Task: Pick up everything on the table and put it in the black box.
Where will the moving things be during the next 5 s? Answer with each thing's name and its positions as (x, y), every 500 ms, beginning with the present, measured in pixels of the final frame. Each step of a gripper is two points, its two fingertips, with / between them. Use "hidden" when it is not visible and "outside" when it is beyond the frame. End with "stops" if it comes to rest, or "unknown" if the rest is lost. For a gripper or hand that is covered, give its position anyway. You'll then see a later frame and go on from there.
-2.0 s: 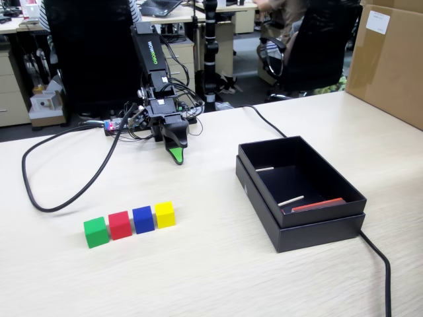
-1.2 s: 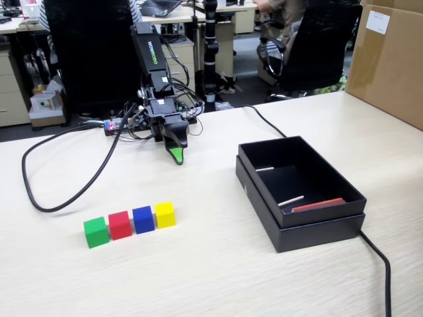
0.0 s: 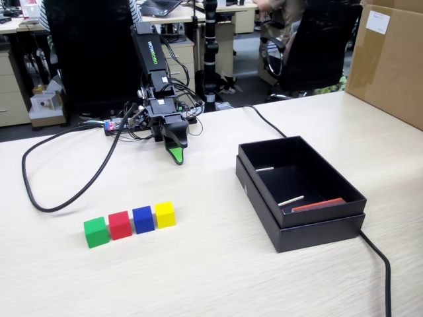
green cube: (96, 232) (96, 232) (96, 232) (96, 232) (96, 232) (96, 232) (96, 232) (96, 232) (96, 232) (93, 228) (170, 132)
black robot gripper: (180, 163)/(183, 147) (180, 163)/(183, 147) (180, 163)/(183, 147) (180, 163)/(183, 147) (176, 155)/(183, 150) (163, 155)/(168, 155) (122, 184)/(122, 191) (94, 208)/(89, 223) (94, 225)/(86, 245) (92, 228)/(85, 243) (164, 138)/(168, 145)

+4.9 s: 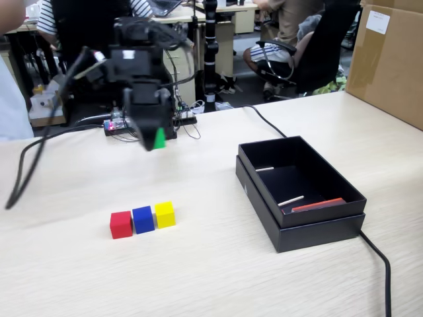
green cube: (153, 136) (238, 115) (258, 124) (259, 132) (262, 156) (265, 174) stops
red cube: (121, 225) (121, 225) (121, 225) (121, 225) (121, 225) (121, 225) (121, 225) (121, 225) (130, 215) (173, 166) (217, 118)
black robot gripper: (148, 142)/(149, 149) (227, 124)/(241, 126) (247, 133)/(263, 135) (248, 139)/(265, 142) (247, 142)/(269, 144) (226, 134)/(247, 131) (182, 140)/(192, 135) (146, 186)/(148, 196) (126, 214)/(122, 234) (166, 171)/(172, 181) (207, 127)/(222, 128)

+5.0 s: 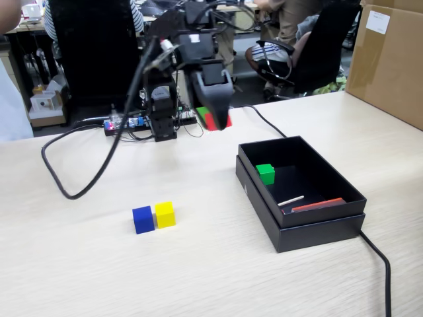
red cube: (217, 118) (243, 128) (270, 138) (288, 165) (291, 171) stops
blue cube: (143, 220) (143, 220) (143, 220) (143, 220) (143, 220) (143, 220) (143, 220) (140, 215) (150, 204) (218, 168) (274, 142)
black robot gripper: (207, 127)/(222, 128) (233, 135)/(249, 137) (259, 142)/(277, 147) (265, 144)/(288, 145) (220, 125)/(239, 118) (178, 159)/(189, 159) (141, 206)/(142, 220) (137, 208)/(137, 222) (146, 202)/(147, 215) (211, 168)/(220, 176) (264, 142)/(281, 147)

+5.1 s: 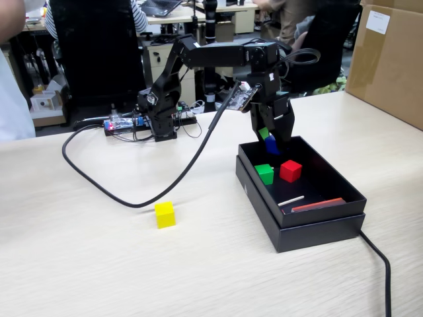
blue cube: (276, 144) (280, 164) (286, 186) (286, 186) (286, 186) (286, 186) (286, 186) (286, 186) (288, 187) stops
yellow cube: (165, 215) (165, 215) (165, 215) (165, 215) (165, 215) (165, 215) (202, 180) (264, 140) (278, 166) (280, 176) (280, 176)
black robot gripper: (265, 143)/(284, 149) (266, 148)/(286, 152) (243, 136)/(264, 131) (189, 145)/(201, 140) (162, 197)/(165, 207) (162, 211)/(165, 226) (194, 179)/(202, 187) (253, 141)/(270, 144) (261, 147)/(283, 151) (228, 133)/(250, 126) (178, 132)/(183, 120)

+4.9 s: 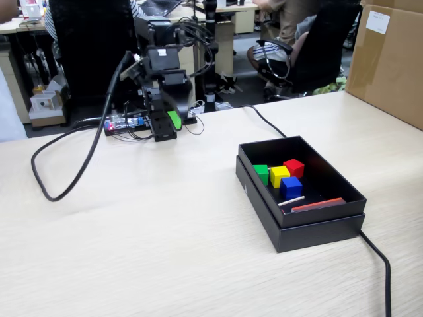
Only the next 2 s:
black robot gripper: (178, 129)/(184, 118) (175, 142)/(180, 129) (172, 155)/(175, 140) (169, 166)/(171, 149) (169, 166)/(171, 149)

